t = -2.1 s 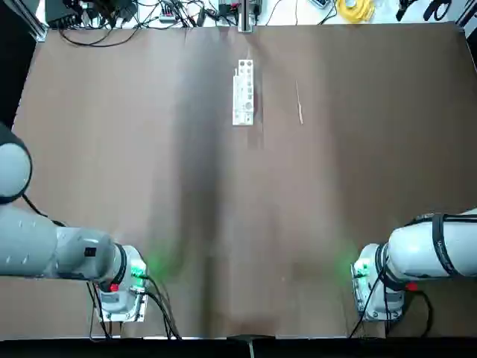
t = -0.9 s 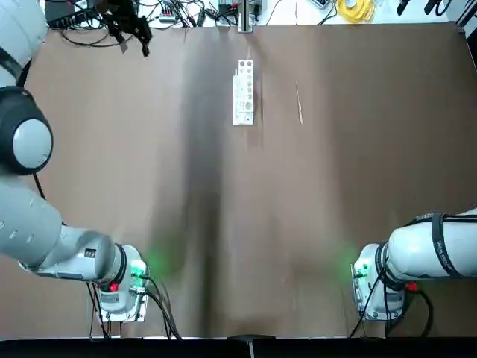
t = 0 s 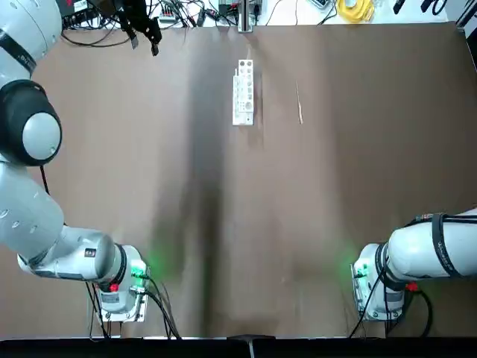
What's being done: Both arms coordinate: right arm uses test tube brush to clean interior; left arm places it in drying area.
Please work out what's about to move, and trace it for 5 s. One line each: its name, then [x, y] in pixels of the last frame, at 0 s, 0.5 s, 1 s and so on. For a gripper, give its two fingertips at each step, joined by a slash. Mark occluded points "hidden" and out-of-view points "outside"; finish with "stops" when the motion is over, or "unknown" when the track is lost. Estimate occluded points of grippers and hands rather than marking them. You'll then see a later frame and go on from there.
left gripper: [135, 47]/[155, 54] [131, 41]/[152, 49] [129, 39]/[149, 46] [129, 38]/[149, 45] [129, 36]/[149, 44] [120, 29]/[141, 36] [110, 23]/[132, 29] [100, 21]/[123, 24] [95, 22]/[118, 26] stops
right gripper: [395, 13]/[423, 11] [387, 13]/[413, 11] [352, 21]/[375, 16] [313, 55]/[333, 52] [294, 73]/[312, 69] [291, 84]/[306, 79] [291, 92]/[303, 88] [292, 95]/[303, 93] [294, 97]/[300, 95] [296, 96]/[299, 96] [294, 89]/[296, 89]

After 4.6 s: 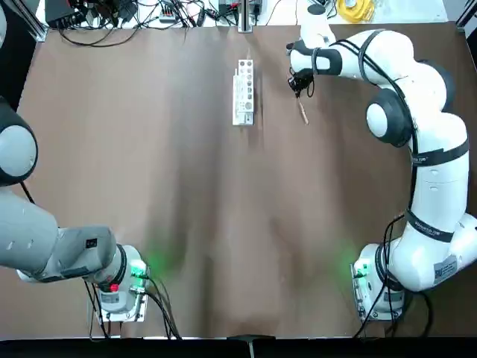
thin white test tube brush: [301, 105] [301, 95] [300, 85] [291, 72] [278, 60] [263, 38] [256, 26] [252, 25] [248, 27] [245, 30] [246, 31]
right gripper: [297, 97]/[299, 97] [293, 87]/[296, 87] [290, 76]/[292, 77] [280, 62]/[282, 63] [269, 48]/[271, 49] [259, 24]/[259, 26] [254, 10]/[254, 12] [250, 9]/[250, 11] [247, 12]/[247, 14] [244, 15]/[244, 17] [245, 16]/[245, 18]

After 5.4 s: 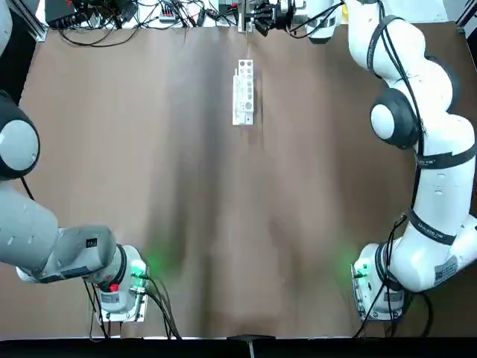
thin white test tube brush: [247, 31] [247, 32] [247, 31] [248, 28] [250, 26] [251, 26] [249, 29] [249, 30] [249, 31] [248, 38] [249, 45]
right gripper: [245, 16]/[245, 19] [245, 18]/[245, 20] [246, 16]/[246, 19] [247, 13]/[247, 16] [248, 10]/[248, 13] [249, 11]/[249, 13] [247, 14]/[247, 16] [247, 15]/[247, 17] [247, 17]/[247, 20] [247, 24]/[247, 26] [247, 30]/[247, 33]

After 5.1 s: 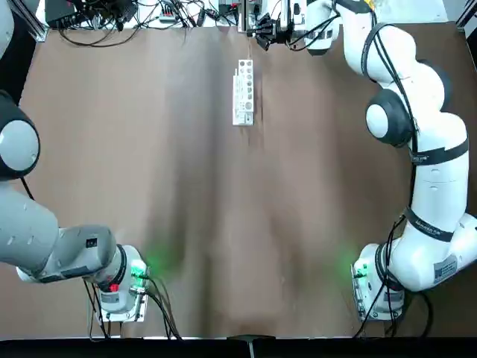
thin white test tube brush: [249, 46] [249, 50] [249, 54] [250, 41] [252, 28] [263, 25] [280, 27] [301, 66] [315, 75] [322, 84] [310, 86]
left gripper: [98, 25]/[120, 30] [98, 25]/[120, 30] [98, 25]/[121, 31] [101, 26]/[123, 31] [103, 26]/[125, 32] [112, 31]/[132, 38] [126, 40]/[141, 47] [152, 43]/[157, 49] [185, 44]/[184, 51] [215, 46]/[213, 57] [234, 46]/[236, 61]
right gripper: [247, 31]/[247, 34] [247, 35]/[247, 37] [247, 39]/[247, 41] [249, 25]/[249, 28] [250, 12]/[250, 14] [262, 8]/[262, 10] [279, 10]/[279, 12] [295, 49]/[297, 52] [307, 61]/[309, 63] [313, 70]/[315, 72] [305, 72]/[307, 73]

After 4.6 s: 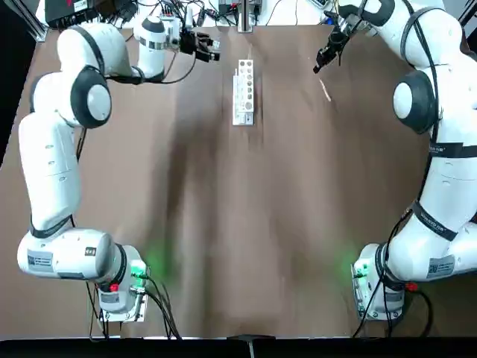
thin white test tube brush: [322, 84] [307, 86] [295, 102] stops
left gripper: [219, 46]/[218, 57] [238, 46]/[241, 62] [246, 47]/[247, 64] [250, 55]/[252, 70] [251, 56]/[252, 69] [253, 57]/[253, 68] stops
right gripper: [315, 70]/[316, 72] [303, 73]/[305, 74] [293, 91]/[295, 91] [291, 90]/[298, 92] [305, 68]/[318, 70] [319, 43]/[338, 46] [356, 14]/[379, 14] [372, 11]/[399, 8] [378, 12]/[405, 11] [382, 13]/[410, 14] [383, 13]/[411, 15]

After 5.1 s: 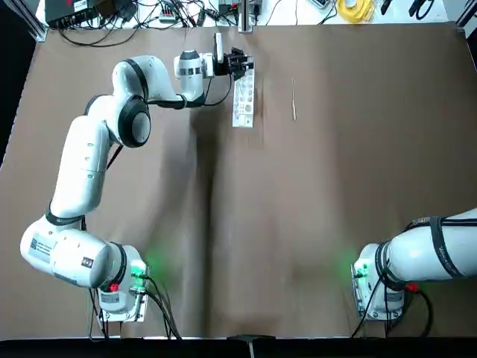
clear glass test tube: [250, 70] [250, 71] [250, 71] [250, 65] [251, 49] [251, 37] [249, 35] [242, 44] [236, 52] [237, 57] [238, 61]
left gripper: [253, 60]/[254, 66] [253, 60]/[253, 65] [253, 60]/[253, 65] [253, 53]/[253, 58] [253, 36]/[253, 40] [253, 23]/[253, 27] [251, 20]/[251, 24] [243, 27]/[243, 31] [237, 33]/[237, 38] [235, 38]/[235, 45] [234, 43]/[233, 52]
right gripper: [382, 13]/[411, 15] [385, 13]/[413, 15] [385, 13]/[413, 15] [385, 13]/[413, 15] [385, 13]/[413, 15] [385, 13]/[413, 15] [384, 14]/[412, 15] [377, 18]/[405, 19] [372, 22]/[399, 22] stops

